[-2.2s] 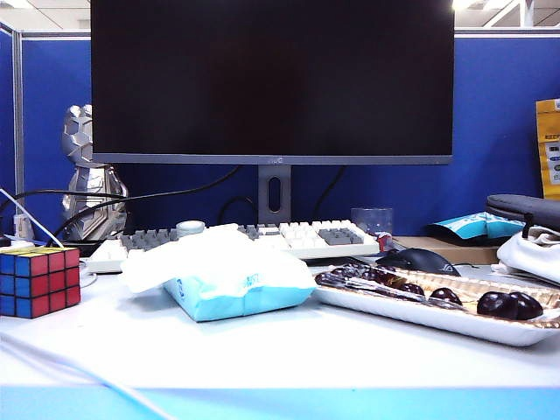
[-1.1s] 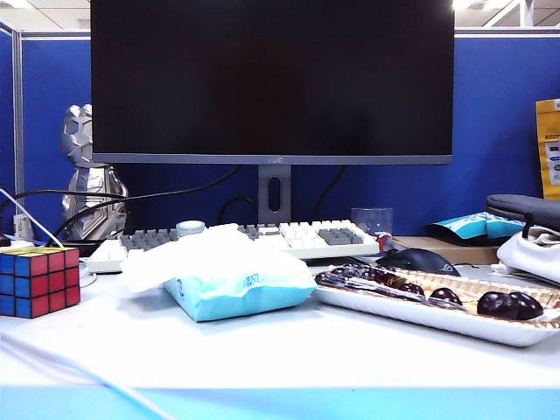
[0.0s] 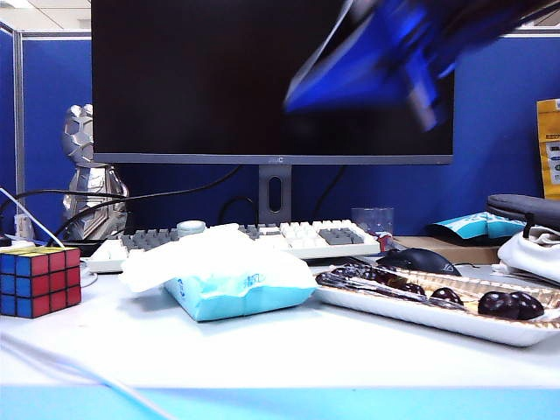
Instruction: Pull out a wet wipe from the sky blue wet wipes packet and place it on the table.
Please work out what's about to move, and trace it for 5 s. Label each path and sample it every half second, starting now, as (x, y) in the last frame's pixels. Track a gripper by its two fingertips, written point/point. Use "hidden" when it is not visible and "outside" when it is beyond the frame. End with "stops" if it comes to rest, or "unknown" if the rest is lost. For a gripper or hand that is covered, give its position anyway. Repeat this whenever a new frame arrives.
white wet wipe: (223, 249) (223, 249) (223, 249) (223, 249) (223, 249) (223, 249) (217, 232) (219, 199) (271, 162) (298, 194) (286, 235)
robot's right gripper: (290, 84)/(293, 88) (237, 166)/(240, 167) (228, 229)/(257, 230) (212, 235)/(239, 236) (205, 246)/(226, 246) (215, 250)/(219, 250) (204, 205)/(207, 205) (202, 143)/(205, 143) (262, 76)/(265, 76) (303, 94)/(306, 94) (299, 166)/(301, 165)

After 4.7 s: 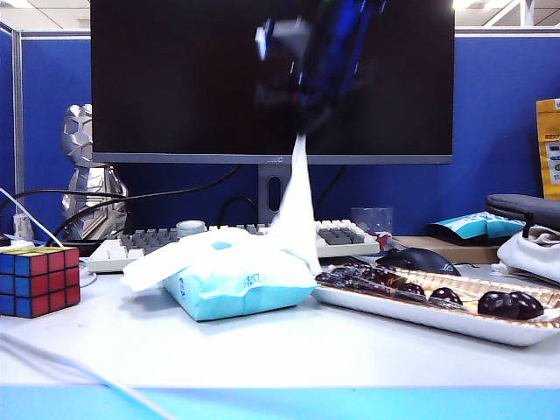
white wet wipe: (291, 224) (284, 240) (285, 249) stops
robot's right gripper: (301, 135)/(304, 134) (301, 171)/(307, 169) (295, 156)/(316, 150) (321, 32)/(324, 32) outside outside outside outside outside outside outside

